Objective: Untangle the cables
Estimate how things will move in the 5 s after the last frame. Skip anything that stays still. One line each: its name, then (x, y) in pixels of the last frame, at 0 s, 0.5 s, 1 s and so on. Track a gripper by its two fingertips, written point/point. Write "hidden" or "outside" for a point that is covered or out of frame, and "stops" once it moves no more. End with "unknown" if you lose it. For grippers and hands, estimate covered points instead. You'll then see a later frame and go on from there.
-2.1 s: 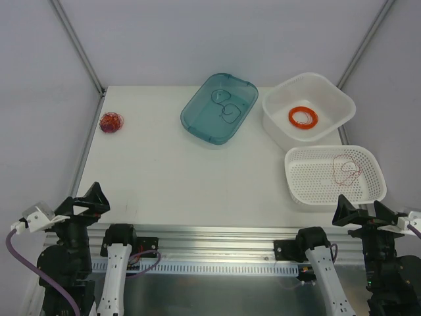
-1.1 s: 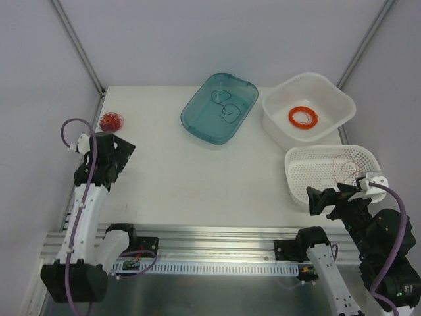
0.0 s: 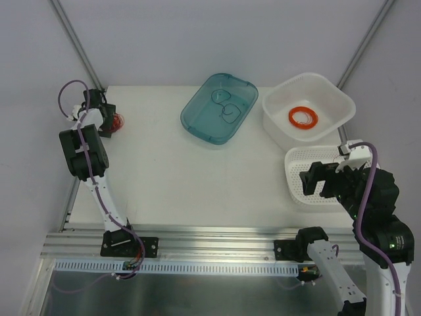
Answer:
tangled orange and purple cable bundle: (112, 122) (115, 125) (153, 136) (185, 161) (193, 175) (189, 176) (189, 176) (189, 176) (191, 176) (202, 171) (214, 166)
thin orange cable: (112, 122) (115, 125) (153, 136) (185, 161) (193, 175) (189, 176) (189, 176) (189, 176) (189, 174) (188, 161) (186, 148)
thin orange cable: (112, 122) (115, 125) (153, 136) (185, 161) (193, 175) (189, 176) (189, 176) (189, 176) (191, 176) (204, 171) (216, 166)
robot's left gripper: (111, 133)/(114, 114) (114, 126)/(114, 124) (144, 138)/(145, 137) (196, 167)/(199, 167) (179, 168)/(199, 169) (168, 175)/(185, 173) (171, 171)/(188, 173) (179, 169)/(186, 173) (185, 167)/(186, 168) (186, 155)/(186, 155) (138, 124)/(139, 124)
robot's right gripper: (302, 172)/(330, 169) (296, 171)/(322, 166) (284, 176)/(307, 169) (268, 198)/(286, 188) (239, 191)/(258, 183) (210, 177)/(227, 172) (205, 170)/(220, 166) (200, 168)/(214, 165) (194, 168)/(206, 169) (190, 174)/(196, 175) (216, 160)/(217, 160)

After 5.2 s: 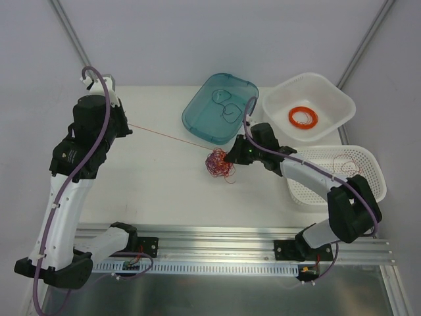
tangled orange and purple cable bundle: (219, 164) (246, 187) (248, 189) (249, 190) (249, 190) (249, 190) (249, 190) (249, 190) (236, 186) (231, 181) (238, 183)
thin orange cable: (185, 142) (192, 168) (182, 173) (188, 184) (191, 186) (191, 186) (191, 185) (191, 186) (194, 188) (196, 179) (164, 158)
thin orange cable: (222, 164) (248, 187) (251, 188) (251, 188) (251, 188) (251, 188) (251, 188) (251, 188) (236, 185) (231, 179) (238, 181)
robot's left gripper: (123, 117)/(124, 117) (117, 162)/(118, 162) (93, 154)/(94, 154) (115, 174)/(125, 168) (149, 165)/(169, 167) (201, 166)/(214, 177) (224, 176)/(233, 185) (233, 185)/(233, 185) (231, 180)/(231, 181) (220, 164)/(220, 165) (165, 139)/(166, 139)
robot's right gripper: (226, 159)/(227, 159) (252, 182)/(256, 183) (260, 185)/(265, 185) (246, 180)/(261, 179) (250, 178)/(270, 176) (255, 182)/(275, 183) (249, 185)/(267, 189) (244, 186)/(262, 190) (236, 188)/(251, 192) (240, 186)/(240, 186) (257, 181)/(257, 181)

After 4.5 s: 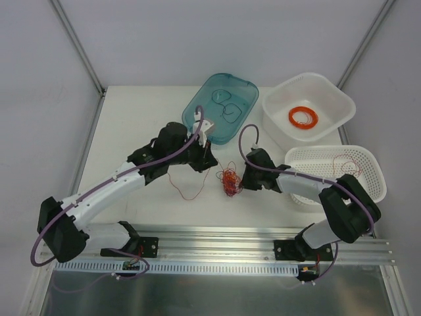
tangled orange and purple cable bundle: (230, 181) (239, 184) (245, 186) stops
thin orange cable: (196, 178) (162, 157) (138, 143) (164, 163) (178, 168) (184, 167) (186, 164) (198, 163) (218, 145) (266, 108) (296, 91)
thin orange cable: (230, 179) (238, 182) (245, 184) stops
robot's left gripper: (217, 162)/(218, 162) (160, 137)/(161, 137) (137, 123)/(138, 123) (166, 133)/(166, 132) (179, 129)/(180, 129) (182, 128)/(183, 127) (179, 130)/(180, 129) (182, 144)/(182, 143) (182, 147)/(196, 141) (165, 159)/(186, 158) (166, 173)/(186, 172)
robot's right gripper: (240, 186)/(240, 186) (258, 181)/(258, 181) (259, 181)/(265, 182) (231, 159)/(248, 155) (192, 173)/(204, 163) (182, 174)/(191, 167) (186, 168)/(186, 168) (201, 145)/(201, 145) (222, 112)/(222, 112) (281, 64)/(281, 64) (325, 43)/(325, 43)

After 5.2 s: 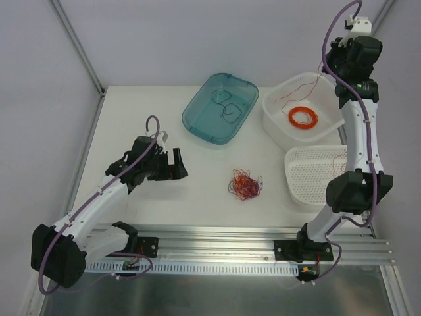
tangled orange and purple cable bundle: (245, 186) (245, 186) (245, 186) (245, 186) (244, 187) (229, 168) (212, 161) (208, 172) (209, 171) (208, 166) (186, 179)
thin orange cable: (302, 92) (305, 120) hidden (308, 121) stops
thin orange cable: (245, 184) (245, 184) (245, 184) (245, 184) (243, 186) (229, 166) (213, 157) (209, 169) (210, 168) (209, 162) (183, 177)
robot's left gripper: (167, 174)/(187, 173) (169, 176)/(189, 175) (177, 178)/(197, 177) (187, 182)/(206, 184) (187, 185)/(207, 186) (188, 185)/(207, 186) (191, 169)/(209, 172) (197, 167)/(212, 170) (200, 171)/(201, 171) (198, 157)/(199, 157) (176, 177)/(177, 177)
robot's right gripper: (327, 56)/(327, 56) (307, 86)/(325, 92) (275, 118)/(291, 120) (244, 170)/(250, 169) (234, 180)/(240, 178) (229, 164)/(229, 164) (220, 152)/(220, 152) (207, 159)/(207, 159) (215, 162)/(215, 162) (246, 148)/(246, 148) (248, 178)/(250, 178)

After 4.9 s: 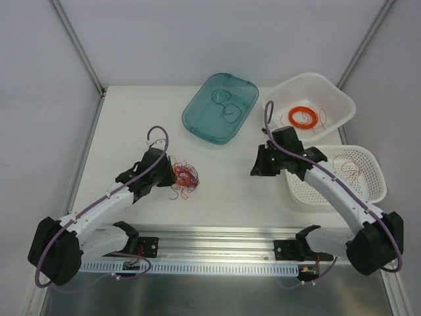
tangled orange and purple cable bundle: (184, 178) (195, 188) (202, 192) (205, 194) (207, 194) (206, 192) (206, 185) (207, 177) (212, 180) (231, 177) (217, 182)
thin orange cable: (182, 176) (191, 185) (199, 188) (203, 190) (205, 190) (204, 187) (206, 175) (212, 163) (218, 166) (230, 168) (218, 170)
robot's left gripper: (175, 177)/(176, 177) (186, 185)/(187, 185) (194, 187)/(195, 188) (198, 186)/(199, 187) (200, 188)/(201, 188) (199, 187)/(199, 187) (199, 181)/(200, 181) (188, 178)/(191, 178) (171, 173)/(190, 178) (196, 157)/(213, 165) (202, 144)/(218, 151)
robot's right gripper: (251, 173)/(251, 173) (217, 170)/(226, 168) (199, 171)/(206, 166) (193, 178)/(199, 169) (192, 177)/(196, 171) (201, 175)/(201, 175) (216, 161)/(216, 161) (243, 133)/(243, 133) (238, 130)/(238, 130) (227, 134)/(227, 134) (221, 137)/(221, 137)

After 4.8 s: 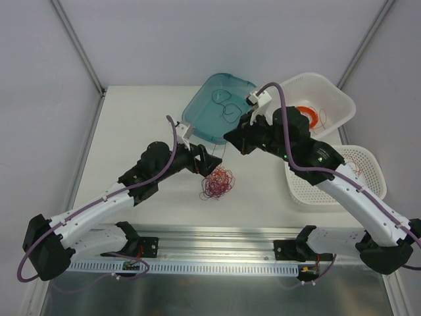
tangled orange and purple cable bundle: (218, 182) (216, 182) (224, 181) (210, 168) (186, 177) (198, 186) (201, 187) (201, 188) (200, 186) (196, 184) (180, 184)
thin orange cable: (219, 169) (218, 171) (223, 164) (216, 148) (205, 157) (214, 179) (224, 184) (225, 184) (227, 180) (233, 166) (231, 170)
robot's left gripper: (205, 149)/(221, 159) (202, 144)/(218, 149) (199, 163)/(215, 165) (181, 160)/(195, 158) (163, 148)/(166, 147) (171, 147)/(172, 147) (181, 171)/(197, 173) (188, 178)/(203, 177) (194, 181)/(200, 180) (194, 178)/(195, 177) (173, 175)/(174, 175)
robot's right gripper: (225, 135)/(225, 135) (215, 139)/(215, 139) (224, 119)/(224, 119) (248, 118)/(248, 118) (250, 132)/(250, 132) (249, 171)/(249, 171) (237, 174)/(250, 170) (208, 174)/(217, 169) (213, 166)/(213, 166) (263, 126)/(263, 126) (293, 118)/(293, 118)

